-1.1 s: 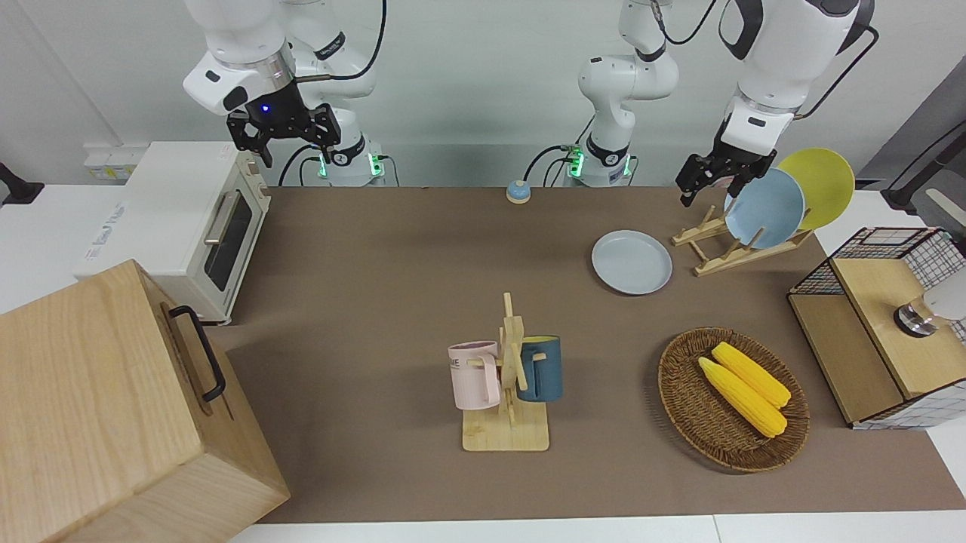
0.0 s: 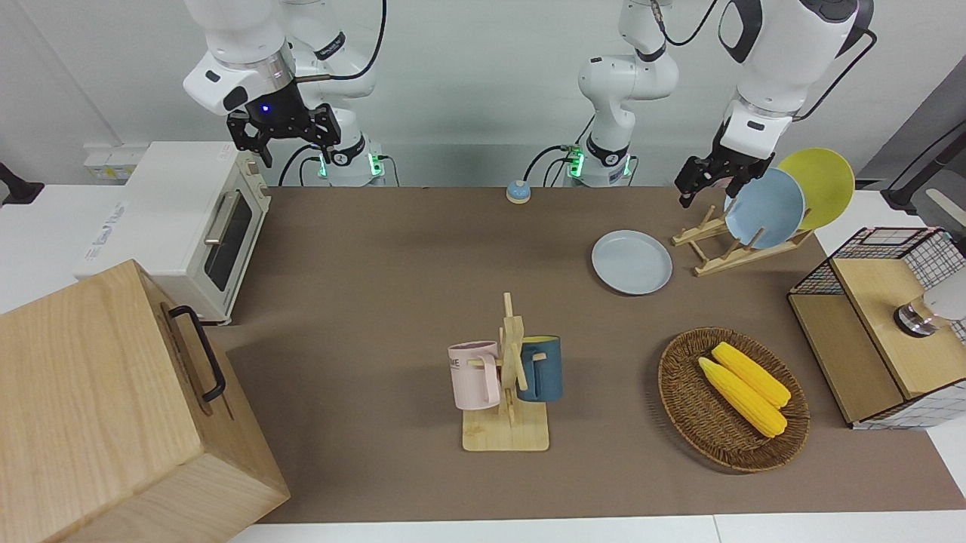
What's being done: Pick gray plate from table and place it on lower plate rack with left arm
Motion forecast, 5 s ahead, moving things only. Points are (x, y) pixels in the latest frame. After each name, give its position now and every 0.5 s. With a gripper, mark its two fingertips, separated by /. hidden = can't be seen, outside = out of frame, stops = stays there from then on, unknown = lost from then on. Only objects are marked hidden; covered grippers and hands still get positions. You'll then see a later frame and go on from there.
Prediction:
gray plate: (631, 262) (631, 262) (631, 262) (631, 262) (631, 262) (631, 262) (631, 262) (630, 266) (648, 260) (684, 244) (706, 234)
right gripper: (685, 207)/(730, 198) (684, 211)/(727, 202) (675, 232)/(709, 222) (667, 242)/(691, 233) (649, 252)/(664, 241) (643, 256)/(654, 246) (638, 260)/(643, 251) (640, 261)/(642, 254) (660, 250)/(662, 244) (695, 230)/(696, 224) (712, 223)/(714, 217)

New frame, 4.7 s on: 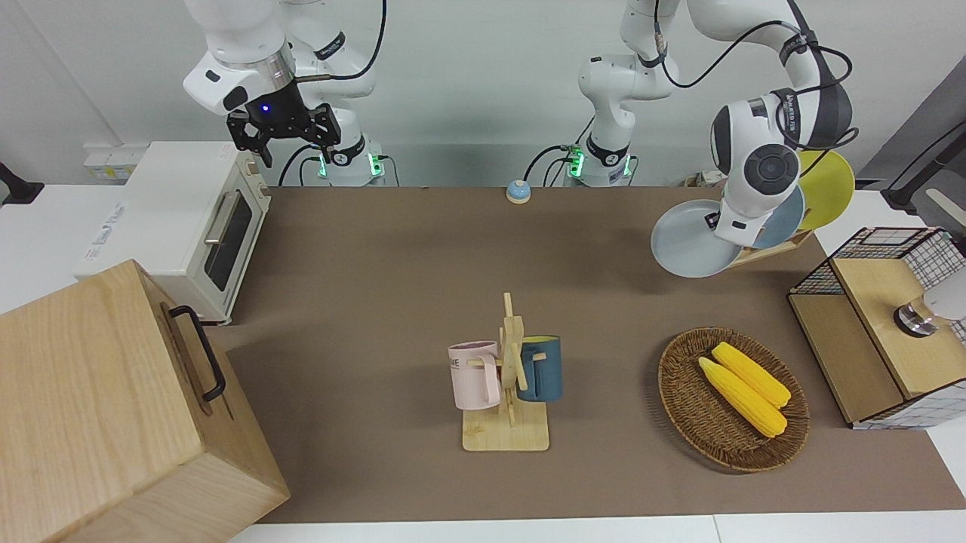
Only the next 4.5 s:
gray plate: (696, 238) (711, 231) (727, 224) (738, 219) (731, 222) (724, 225) stops
right gripper: (706, 223)/(708, 217) (714, 222)/(717, 217) (723, 221)/(725, 216) (727, 221)/(731, 216) (720, 225)/(723, 220) (712, 228)/(716, 224) (705, 230)/(713, 224) (697, 219)/(723, 210) (691, 199)/(735, 183) (691, 187)/(741, 166)

